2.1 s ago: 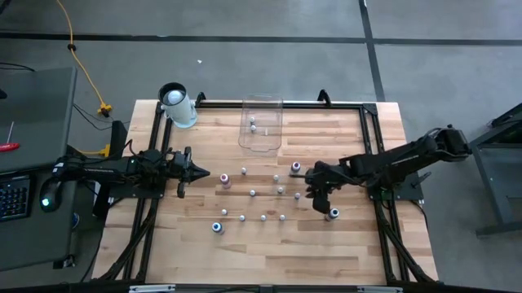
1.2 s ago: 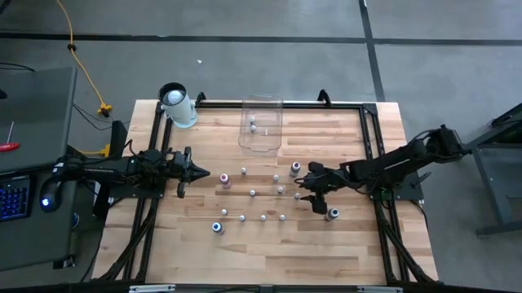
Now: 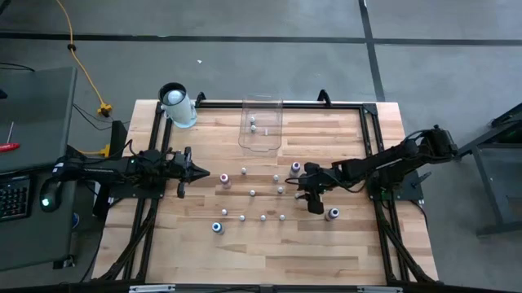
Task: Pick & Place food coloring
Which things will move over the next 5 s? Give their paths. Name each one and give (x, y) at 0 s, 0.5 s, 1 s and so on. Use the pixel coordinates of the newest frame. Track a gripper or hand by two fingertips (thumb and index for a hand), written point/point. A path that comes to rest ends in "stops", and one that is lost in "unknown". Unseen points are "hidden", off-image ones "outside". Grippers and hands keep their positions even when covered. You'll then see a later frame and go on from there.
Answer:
small green food coloring bottle: (297, 196) (297, 196) (297, 196) (296, 195) (294, 184) (290, 168) hidden hidden hidden hidden hidden
human hand: outside outside outside outside outside outside outside (268, 291)/(262, 288) (273, 289)/(270, 283) (271, 287)/(269, 280) (271, 285)/(268, 278)
robot's right gripper: (297, 198)/(297, 191) (296, 199)/(295, 193) (295, 198)/(295, 192) (295, 197)/(295, 195) (290, 188)/(290, 185) (282, 151)/(283, 149) (263, 117)/(264, 115) (258, 113)/(260, 111) stops

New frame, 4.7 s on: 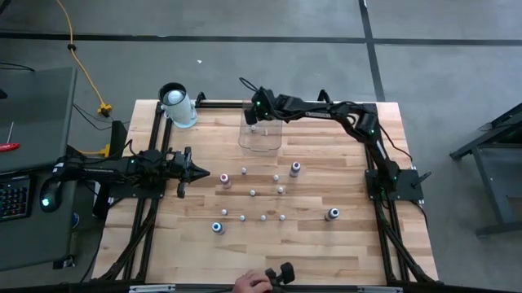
robot's right gripper: (259, 112)/(261, 112) (260, 114)/(262, 113) (259, 114)/(262, 114) (258, 115)/(261, 114) (255, 116)/(260, 114) (252, 115)/(257, 112) (271, 159)/(272, 152) (295, 201)/(292, 193) (289, 220)/(291, 211) (280, 219)/(289, 213) (279, 218)/(289, 211)

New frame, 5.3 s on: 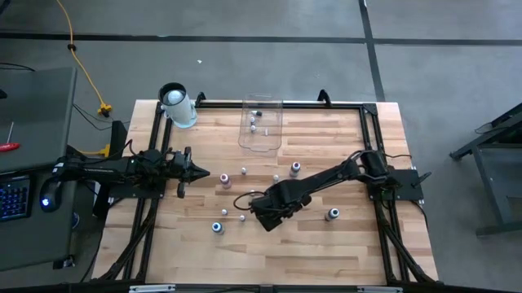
robot's right gripper: (279, 218)/(289, 211) (279, 218)/(288, 212) (279, 218)/(286, 213) (280, 218)/(285, 214) (280, 218)/(285, 214) (282, 217)/(284, 216) (282, 218)/(283, 217) (279, 211)/(281, 210) (276, 175)/(278, 174) (262, 130)/(264, 129) (260, 114)/(262, 113)

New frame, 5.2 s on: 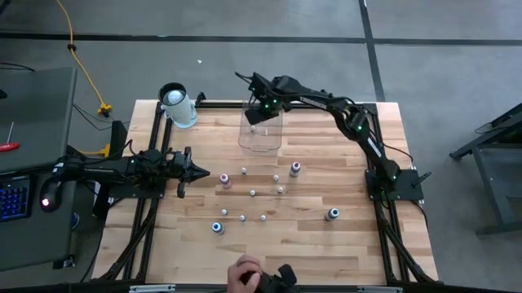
robot's right gripper: (261, 121)/(263, 120) (265, 117)/(267, 117) (262, 121)/(264, 120) (262, 122)/(265, 121) (261, 122)/(265, 120) (253, 107)/(260, 103) (269, 128)/(275, 121) (286, 177)/(291, 168) (271, 217)/(273, 208) (269, 223)/(268, 214) (263, 222)/(262, 212)

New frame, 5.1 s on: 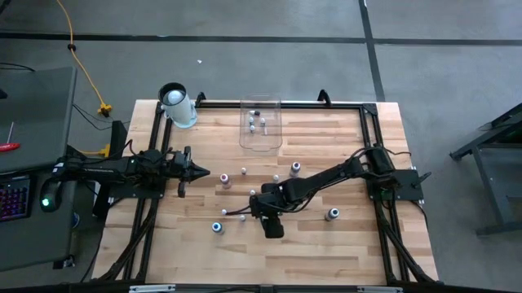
robot's right gripper: (264, 222)/(263, 212) (262, 221)/(262, 213) (262, 221)/(262, 214) (263, 221)/(262, 214) (262, 221)/(262, 215) (262, 221)/(262, 217) (255, 209)/(255, 205) (237, 180)/(238, 177) (246, 150)/(248, 147) (257, 116)/(259, 113) (266, 114)/(268, 112)

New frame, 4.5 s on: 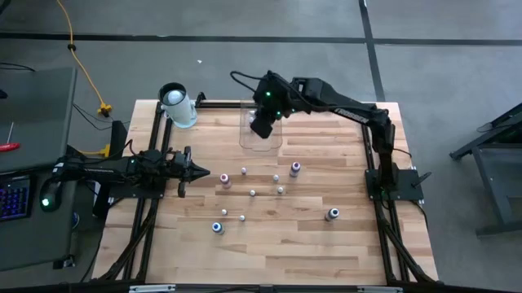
human hand: outside outside (276, 291)/(280, 284) (276, 286)/(276, 277) (251, 291)/(259, 278) (244, 288)/(250, 276) stops

